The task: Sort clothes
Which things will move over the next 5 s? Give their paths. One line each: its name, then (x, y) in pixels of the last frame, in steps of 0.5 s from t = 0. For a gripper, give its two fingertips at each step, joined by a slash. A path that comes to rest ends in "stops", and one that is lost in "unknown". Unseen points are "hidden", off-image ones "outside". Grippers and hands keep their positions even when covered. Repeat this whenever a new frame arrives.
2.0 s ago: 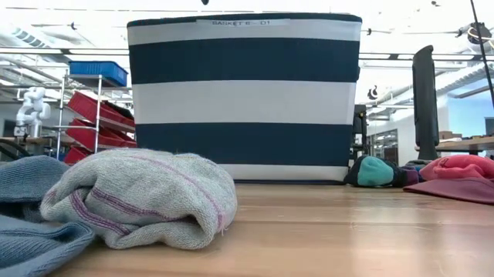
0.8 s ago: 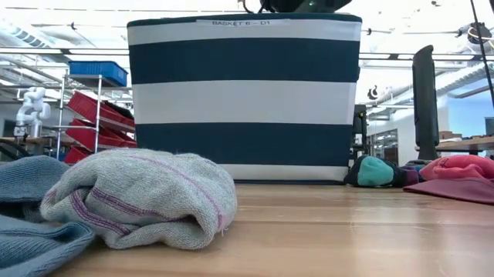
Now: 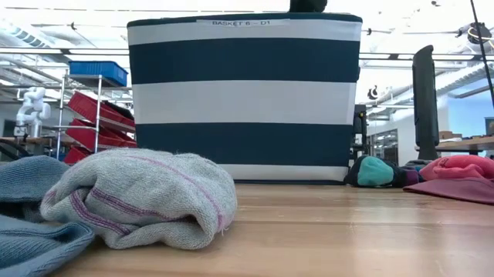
maroon cloth: (461, 190) (461, 190) (461, 190) (461, 190) (461, 190) (461, 190) (453, 190) (407, 164) (305, 99) (291, 72) (299, 55)
pink rolled socks with tag: (464, 172) (464, 172) (464, 172) (464, 172) (464, 172) (464, 172) (459, 173) (451, 174) (439, 175) stops
right gripper: (301, 27)/(315, 27) outside outside (355, 107)/(359, 97) (441, 147)/(443, 136) (492, 195)/(491, 183) (485, 198)/(481, 189) (480, 200)/(475, 193) outside outside outside

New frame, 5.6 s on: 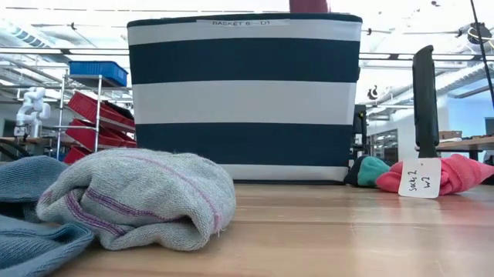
maroon cloth: (309, 35) (297, 50) hidden hidden hidden hidden hidden hidden hidden hidden hidden
right gripper: outside (301, 31)/(310, 29) (310, 77)/(323, 76) (312, 87)/(333, 87) (306, 59)/(338, 58) (301, 32)/(338, 31) outside outside outside outside outside

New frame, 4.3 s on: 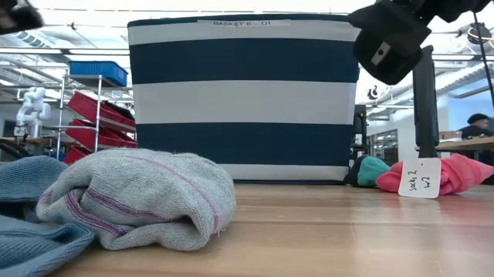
white sock: hidden hidden hidden hidden hidden hidden hidden (87, 100) (99, 96) (141, 83) (183, 70)

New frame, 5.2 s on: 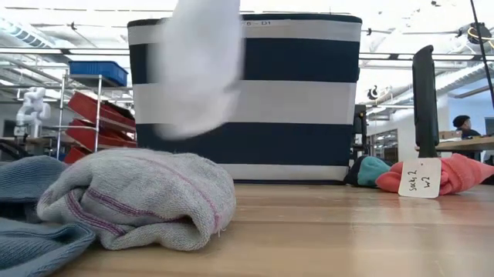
white sock: (199, 65) (203, 37) (206, 19) hidden hidden hidden hidden hidden hidden hidden hidden
right gripper: outside outside outside outside (230, 71)/(262, 71) (219, 11)/(265, 17) outside outside outside outside outside

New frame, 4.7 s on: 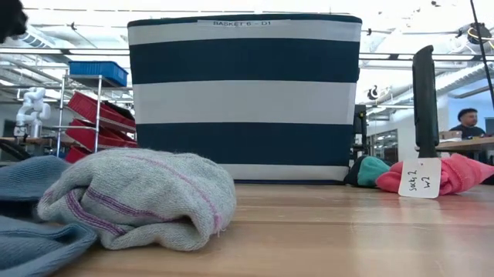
blue ribbed garment: (36, 218) (45, 212) (73, 99) (178, 68) (200, 74) (222, 80) (253, 50) (282, 10) (287, 23) hidden hidden

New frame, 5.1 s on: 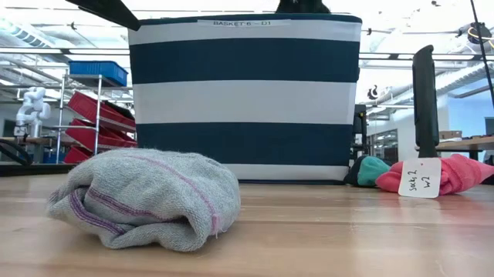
gray rolled socks with purple stripes: (147, 199) (147, 199) (147, 199) (147, 199) (159, 193) (182, 179) (221, 173) (236, 170) (252, 171) (263, 120) (254, 35)
left gripper: (136, 29)/(140, 25) outside outside (118, 115)/(161, 132) (133, 160)/(157, 163) (167, 162)/(179, 159) (203, 141)/(214, 133) (220, 128)/(229, 119) (203, 121)/(216, 116) (161, 83)/(192, 83) (154, 29)/(197, 27)
right gripper: (279, 42)/(312, 42) outside outside outside outside (289, 28)/(299, 32) (248, 44)/(264, 68) (242, 96)/(258, 111) (254, 140)/(268, 143) (261, 92)/(273, 93) (251, 4)/(264, 6)

